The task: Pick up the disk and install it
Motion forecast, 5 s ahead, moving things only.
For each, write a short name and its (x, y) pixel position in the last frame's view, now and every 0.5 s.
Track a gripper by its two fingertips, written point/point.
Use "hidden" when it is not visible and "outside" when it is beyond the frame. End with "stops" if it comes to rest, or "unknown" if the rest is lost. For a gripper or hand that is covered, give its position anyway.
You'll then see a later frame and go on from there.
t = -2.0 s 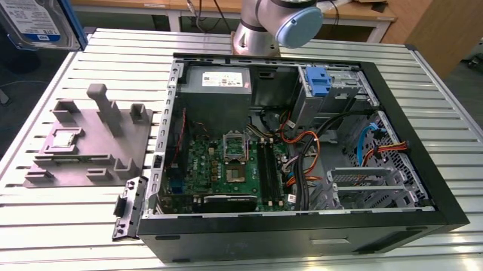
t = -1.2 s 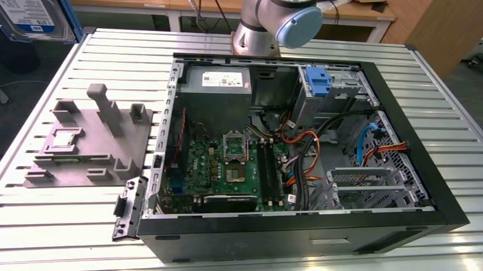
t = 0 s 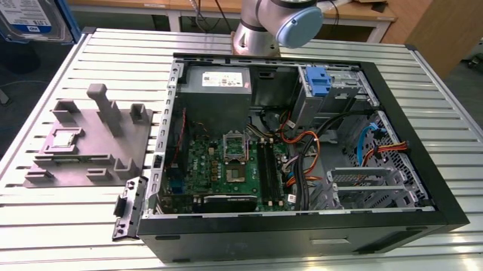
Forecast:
hard disk in blue caddy: (25, 1) (23, 2) (24, 3) (28, 3) (33, 4) (37, 4) (38, 4) (40, 4) (42, 4) (45, 4) (48, 5)

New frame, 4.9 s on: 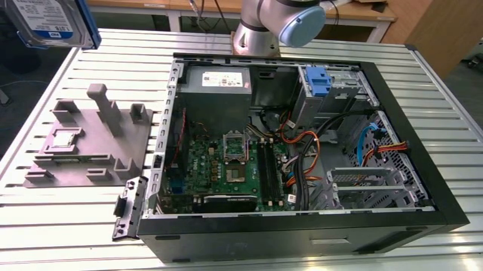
hard disk in blue caddy: (48, 5) (49, 5) (49, 5) (48, 7) (54, 9) (64, 10) (75, 10) (85, 11) (89, 12) (93, 12) (97, 12)

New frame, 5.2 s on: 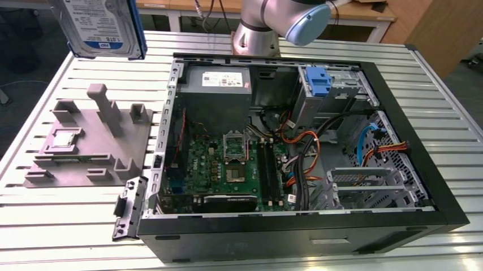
hard disk in blue caddy: (98, 12) (101, 13) (103, 15) (106, 16) (109, 17) (111, 17) (114, 17) (116, 17) (120, 18) (123, 19) (126, 20)

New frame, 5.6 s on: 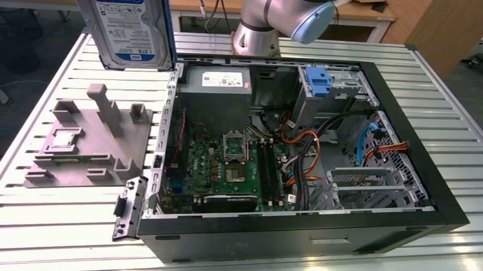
hard disk in blue caddy: (131, 22) (137, 23) (143, 24) (149, 26) (156, 26) (160, 28) (162, 32) (177, 32) (201, 34) (216, 35) (217, 37)
gripper: outside outside/(90, 2) outside/(101, 2) outside/(114, 3) outside/(124, 4) outside/(127, 5) outside/(127, 11) (149, 2)/(145, 13) (167, 3)/(164, 14) (192, 7)/(190, 18) (195, 11)/(194, 23)

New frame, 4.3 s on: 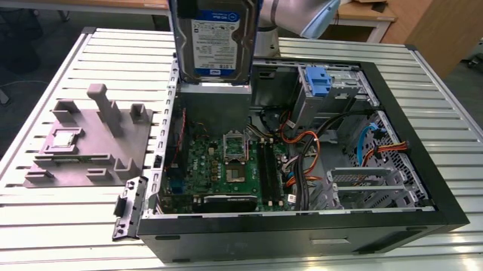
hard disk in blue caddy: (215, 35) (217, 36) (218, 38) (219, 39) (221, 41) (225, 42) (230, 43) (235, 47) (245, 49) (259, 49) (273, 50)
gripper: (178, 4)/(176, 15) (194, 10)/(193, 21) (195, 12)/(194, 24) (196, 13)/(195, 24) (196, 13)/(195, 24) (200, 13)/(199, 24) (204, 14)/(204, 26) (206, 19)/(205, 31) (219, 21)/(219, 33) (236, 22)/(237, 34) (249, 23)/(250, 35)

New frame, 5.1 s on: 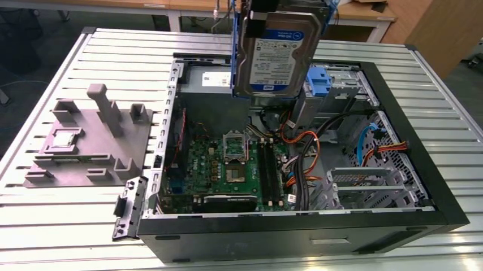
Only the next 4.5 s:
hard disk in blue caddy: (275, 50) (277, 50) (277, 51) (278, 52) (278, 53) (278, 54) (282, 54) (287, 54) (292, 55) (296, 56)
gripper: (251, 23)/(252, 35) (253, 24)/(255, 36) (253, 24)/(255, 36) (253, 26)/(255, 38) (253, 27)/(255, 40) (254, 28)/(255, 40) (255, 28)/(257, 40) (264, 28)/(267, 41) (272, 29)/(274, 41) (272, 30)/(275, 43)

